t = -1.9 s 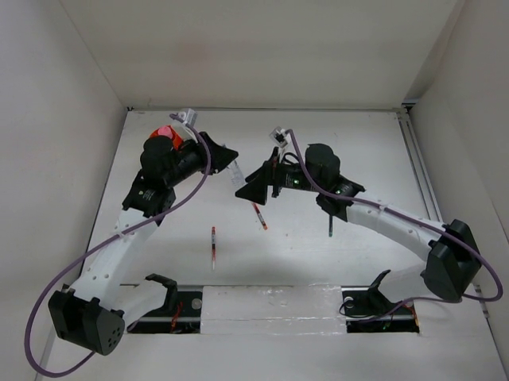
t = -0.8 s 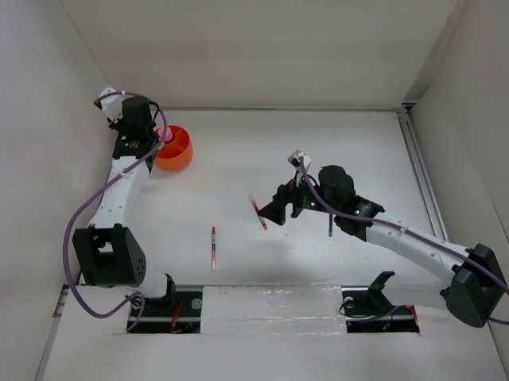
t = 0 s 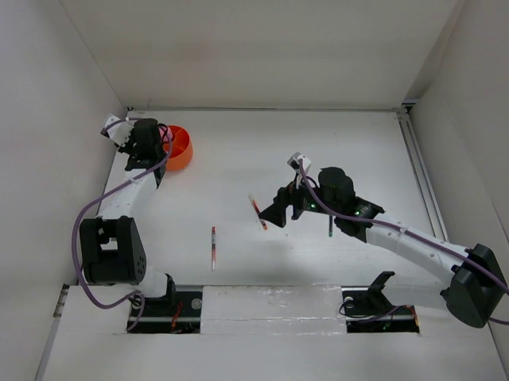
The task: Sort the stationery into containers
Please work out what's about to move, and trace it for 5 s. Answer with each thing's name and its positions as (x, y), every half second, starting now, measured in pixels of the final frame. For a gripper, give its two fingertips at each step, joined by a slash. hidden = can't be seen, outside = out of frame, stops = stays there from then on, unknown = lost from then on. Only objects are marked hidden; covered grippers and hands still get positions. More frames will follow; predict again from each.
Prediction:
robot's left gripper: (136, 142)/(138, 138) (137, 140)/(139, 136) (140, 142)/(143, 138) (148, 147)/(150, 144) (146, 147)/(150, 142) (143, 147)/(152, 134) (130, 137)/(148, 111) (140, 147)/(160, 122) (136, 187)/(160, 164) (133, 191)/(156, 168) (133, 190)/(157, 167)
robot's right gripper: (259, 215)/(272, 200) (259, 217)/(273, 202) (259, 217)/(273, 202) (259, 217)/(272, 203) (258, 219)/(272, 205) (258, 219)/(271, 205) (258, 219)/(273, 205) (269, 211)/(289, 199) (224, 231)/(249, 220) (211, 246)/(233, 241) (214, 246)/(226, 244)

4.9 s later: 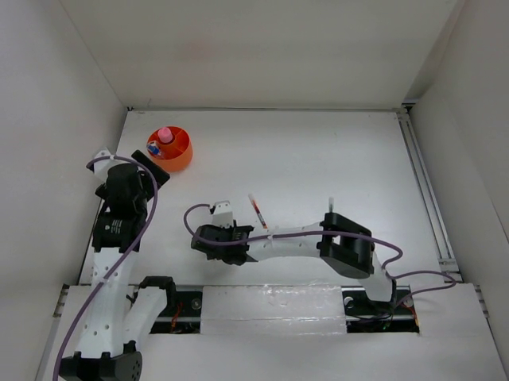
red pen: hidden hidden hidden hidden (230, 207) (226, 201) (219, 182) (192, 128) (182, 127) (178, 128) (179, 134)
robot's left gripper: (134, 190)/(158, 167) (130, 191)/(154, 168) (131, 192)/(155, 169) (202, 198)/(219, 186) (214, 190)/(225, 181) (220, 184)/(221, 183) (217, 170)/(218, 170) (184, 112)/(185, 112) (175, 104)/(177, 103) (170, 106)/(172, 106) (173, 113)/(175, 113)
robot's right gripper: (213, 246)/(228, 243) (215, 248)/(221, 246) (220, 248)/(222, 248) (244, 212)/(246, 211) (228, 206)/(229, 205) (224, 200)/(226, 199) (222, 198)/(241, 189) (253, 190)/(272, 183) (265, 204)/(284, 196) (268, 210)/(287, 201) (270, 209)/(289, 201)

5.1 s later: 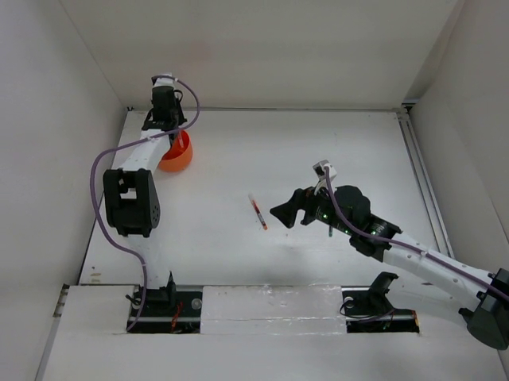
red pen with orange end: (258, 212) (258, 212) (258, 212) (258, 212) (257, 212) (255, 210) (237, 182) (225, 174) (219, 164) (197, 116) (181, 126)
robot's left gripper: (174, 114)/(175, 114) (170, 121)/(187, 118) (166, 98)/(195, 93) (154, 73)/(183, 61) (146, 106)/(176, 92) (187, 137)/(210, 128) (212, 158)/(228, 149) (215, 156)/(226, 150) (222, 154)/(223, 153) (194, 91)/(196, 91) (176, 103)/(178, 103)
robot's right gripper: (270, 209)/(289, 201) (271, 211)/(290, 203) (261, 220)/(284, 212) (253, 211)/(268, 205) (258, 217)/(261, 215) (262, 219)/(262, 219) (237, 181)/(238, 181) (227, 177)/(228, 177) (215, 184)/(231, 177) (239, 195)/(259, 186) (253, 209)/(273, 199)

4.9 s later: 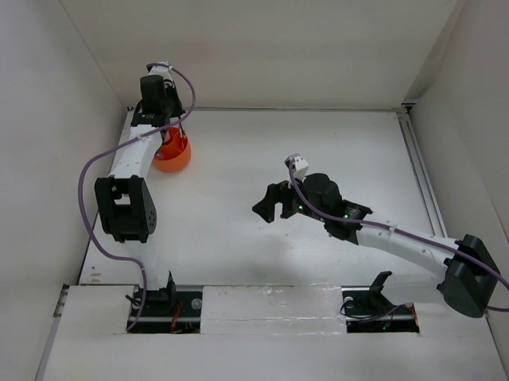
red pen with orange end: (181, 125) (181, 133) (181, 136) (181, 138) (181, 138) (181, 138) (181, 138) (181, 138) hidden (181, 138) (181, 138)
dark green pen: (331, 217) (331, 217) (331, 217) (331, 217) (331, 217) (331, 217) (330, 216) (328, 215) (313, 182) (303, 165) (301, 163)
robot's left gripper: (178, 103)/(180, 103) (176, 109)/(178, 108) (174, 116)/(177, 116) (172, 115)/(198, 113) (173, 75)/(201, 69) (213, 94)/(239, 88) (210, 99)/(236, 92) (206, 95)/(233, 88) (254, 110)/(273, 108) (298, 139)/(314, 144) (307, 144)/(309, 145)
robot's right gripper: (252, 207)/(272, 197) (255, 211)/(274, 201) (255, 213)/(275, 203) (261, 210)/(284, 202) (305, 205)/(332, 212) (319, 215)/(339, 223) (325, 218)/(338, 222) (330, 219)/(331, 219) (315, 187)/(315, 187) (301, 165)/(301, 165) (300, 164)/(300, 164)

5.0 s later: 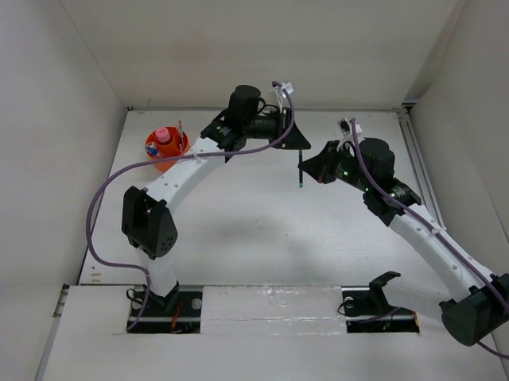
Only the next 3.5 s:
dark green pen: (301, 163) (269, 122) (199, 112) (181, 124) (181, 133) stops
robot's left gripper: (308, 145)/(310, 145) (282, 109)/(284, 109) (191, 92)/(193, 91) (179, 111)/(181, 111) (175, 115)/(181, 115) (168, 111)/(191, 108) (129, 81)/(165, 66) (132, 178)/(162, 163)
robot's right gripper: (299, 164)/(300, 164) (300, 168)/(320, 164) (308, 188)/(329, 182) (306, 196)/(325, 190) (306, 196)/(325, 190) (304, 197)/(324, 191) (324, 169)/(351, 166) (356, 170)/(388, 167)

